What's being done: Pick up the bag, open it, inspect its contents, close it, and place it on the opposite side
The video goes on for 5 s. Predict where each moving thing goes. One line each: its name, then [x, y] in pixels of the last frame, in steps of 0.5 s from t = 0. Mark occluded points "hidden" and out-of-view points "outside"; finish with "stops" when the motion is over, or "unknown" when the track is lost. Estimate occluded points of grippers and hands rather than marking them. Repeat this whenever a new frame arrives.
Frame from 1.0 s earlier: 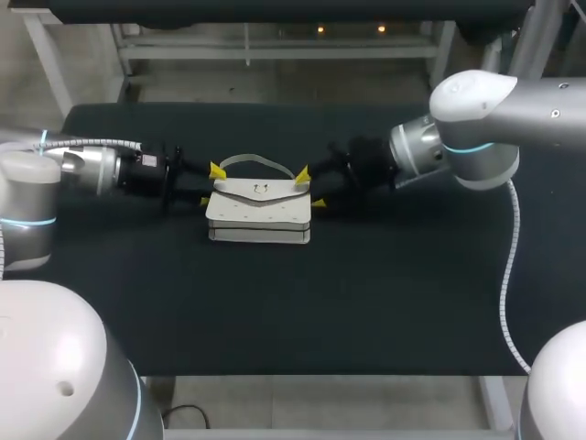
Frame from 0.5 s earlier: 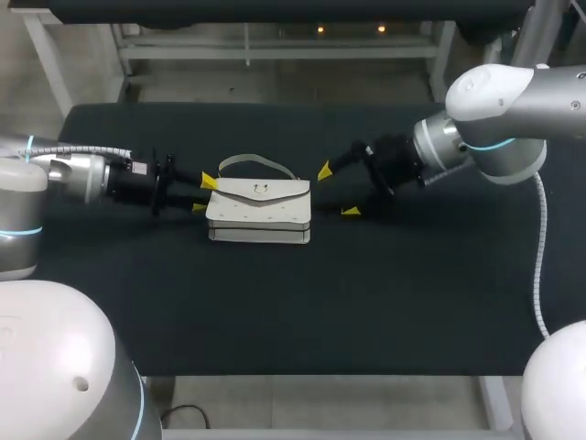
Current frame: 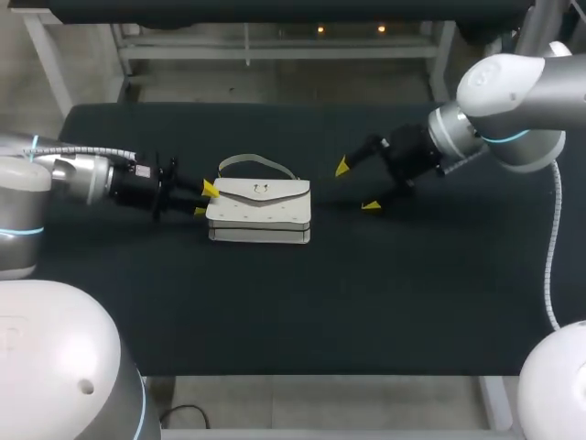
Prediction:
white handbag: [259, 205] [259, 205] [258, 205] [256, 205] [250, 203] [224, 195] [188, 178] [156, 166] [138, 162] [120, 158] [105, 154]
robot's left gripper: [209, 200] [209, 201] [208, 199] [208, 199] [203, 196] [176, 186] [138, 170] [106, 160] [81, 158] [61, 157] [54, 149]
robot's right gripper: [356, 190] [375, 186] [384, 181] [383, 181] [395, 177] [428, 166] [459, 154] [479, 150] [480, 149] [485, 146] [489, 141]

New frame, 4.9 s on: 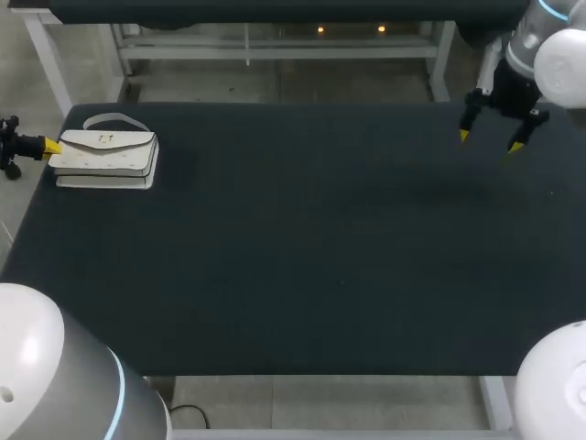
white handbag: [105, 155] [103, 150] [101, 144] [117, 138] [107, 134] [104, 131] [107, 128] stops
robot's left gripper: [54, 151] [53, 145] [49, 143] [70, 131] [57, 130] [55, 130] [58, 125] [57, 124] [58, 127] [58, 124] [46, 125]

